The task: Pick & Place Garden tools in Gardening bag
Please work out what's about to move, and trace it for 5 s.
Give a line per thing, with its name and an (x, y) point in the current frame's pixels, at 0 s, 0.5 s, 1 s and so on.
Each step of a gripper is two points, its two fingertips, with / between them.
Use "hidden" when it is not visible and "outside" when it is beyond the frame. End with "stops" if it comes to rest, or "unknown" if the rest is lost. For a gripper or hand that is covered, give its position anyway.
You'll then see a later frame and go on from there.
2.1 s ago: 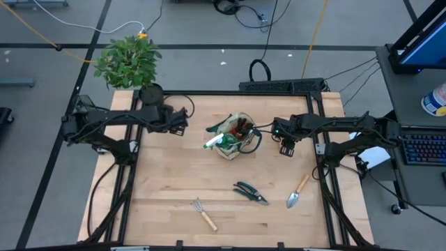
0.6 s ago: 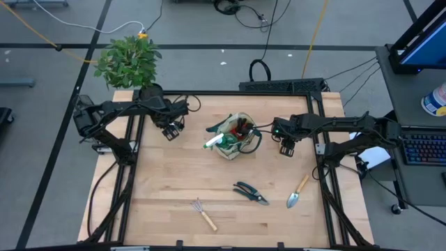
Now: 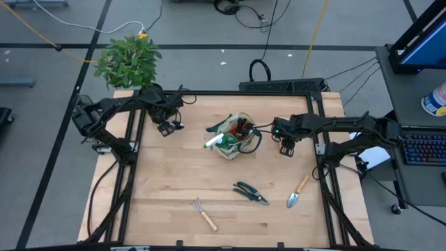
narrow trowel with wooden handle: (172, 124) (172, 124) (172, 124) (171, 124) (169, 124) (177, 129) (184, 135) (192, 134) (195, 125) (206, 122) (227, 123)
robot's left gripper: (155, 119)/(160, 127) (155, 119)/(159, 127) (152, 121)/(155, 129) (156, 130)/(157, 132) (157, 132)/(159, 134) (164, 142)/(165, 144) (176, 151)/(178, 153) (193, 154)/(195, 154) (201, 141)/(203, 140) (215, 134)/(217, 133) (235, 134)/(236, 132)
robot's right gripper: (286, 142)/(288, 135) (286, 142)/(288, 135) (286, 142)/(288, 135) (286, 142)/(288, 135) (286, 142)/(288, 135) (286, 142)/(288, 135) (285, 141)/(288, 135) (283, 140)/(284, 134) (259, 129)/(260, 122) (251, 122)/(253, 115) (246, 116)/(247, 109)

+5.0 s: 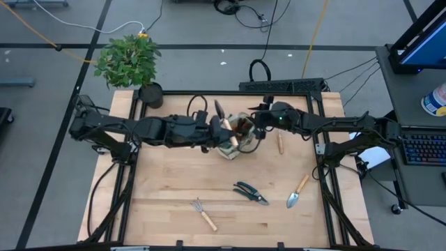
narrow trowel with wooden handle: (226, 123) (228, 123) (229, 124) (230, 131) (230, 138) (234, 144) (240, 147) (243, 149) (243, 147) (243, 145) (243, 140)
robot's left gripper: (235, 134)/(236, 132) (237, 132)/(238, 130) (238, 135)/(239, 133) (238, 143)/(240, 141) (235, 153)/(237, 151) (238, 161)/(240, 159) (244, 163)/(246, 160) (247, 163)/(249, 161) (246, 162)/(248, 159) (245, 160)/(250, 157) (242, 166)/(247, 165)
robot's right gripper: (246, 116)/(248, 109) (244, 113)/(246, 106) (240, 124)/(241, 117) (235, 132)/(236, 124) (236, 139)/(238, 132) (236, 150)/(238, 143) (236, 151)/(237, 145) (234, 152)/(235, 147) (235, 150)/(235, 148) (235, 149)/(235, 147) (235, 145)/(235, 142)

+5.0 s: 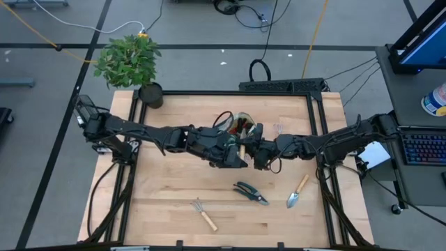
narrow trowel with wooden handle: (243, 139) (243, 137) (244, 129) (242, 123) (237, 122) (236, 122) (236, 121) (236, 124) (235, 126) stops
robot's left gripper: (241, 166)/(247, 165) (234, 164)/(240, 165) (211, 133)/(218, 138) (194, 132)/(201, 138) (193, 134)/(200, 141) (193, 133)/(200, 140) (194, 133)/(201, 140) stops
robot's right gripper: (235, 144)/(235, 142) (236, 137)/(236, 135) (238, 128)/(238, 126) (234, 119)/(235, 117) (228, 119)/(229, 117) (229, 116)/(230, 114) (229, 116)/(230, 114) (228, 117)/(230, 113) (228, 113)/(229, 111) (227, 115)/(228, 112) (224, 120)/(227, 115)

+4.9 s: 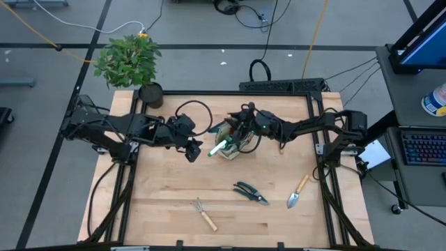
robot's left gripper: (196, 134)/(203, 142) (198, 140)/(205, 147) (207, 149)/(212, 156) (209, 148)/(213, 156) (209, 149)/(213, 157) (209, 149)/(213, 157) (212, 152)/(215, 160) (206, 154)/(207, 164) (203, 156)/(202, 167) (196, 153)/(195, 164) (196, 153)/(195, 164)
robot's right gripper: (224, 119)/(227, 114) (228, 116)/(231, 108) (255, 125)/(257, 117) (274, 134)/(279, 128) (287, 146)/(289, 138) (287, 147)/(284, 138) (286, 147)/(281, 139) (289, 149)/(283, 143) (286, 149)/(280, 142) (287, 150)/(280, 144) (282, 147)/(276, 142)

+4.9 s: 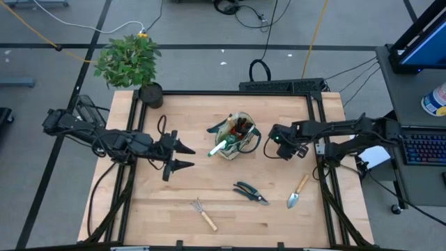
hand rake with wooden handle: hidden hidden hidden hidden (260, 155) (242, 128) (234, 126) (235, 126) (234, 129) (232, 131) (231, 132)
robot's right gripper: (284, 148)/(277, 143) (286, 149)/(279, 144) (283, 147)/(282, 146) (267, 158)/(266, 156) (258, 163)/(256, 161) (238, 118)/(238, 115) (228, 122)/(228, 119) (232, 126)/(232, 124) (231, 131)/(231, 127) (232, 129)/(233, 121) (243, 129)/(244, 119)

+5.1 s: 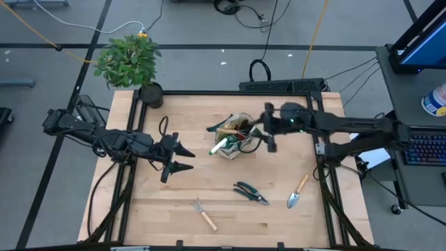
wide trowel with wooden handle: (297, 192) (297, 192) (297, 192) (297, 192) (297, 192) (297, 192) (297, 192) (298, 194) (274, 184) (264, 161) (258, 135)
robot's right gripper: (249, 135)/(248, 125) (280, 163)/(279, 153) (294, 182)/(299, 177) (301, 184)/(310, 182) (303, 182)/(313, 184) (295, 187)/(304, 189) (300, 185)/(309, 187) (298, 187)/(302, 188) (276, 180)/(278, 180) (257, 148)/(257, 148) (259, 119)/(260, 118)

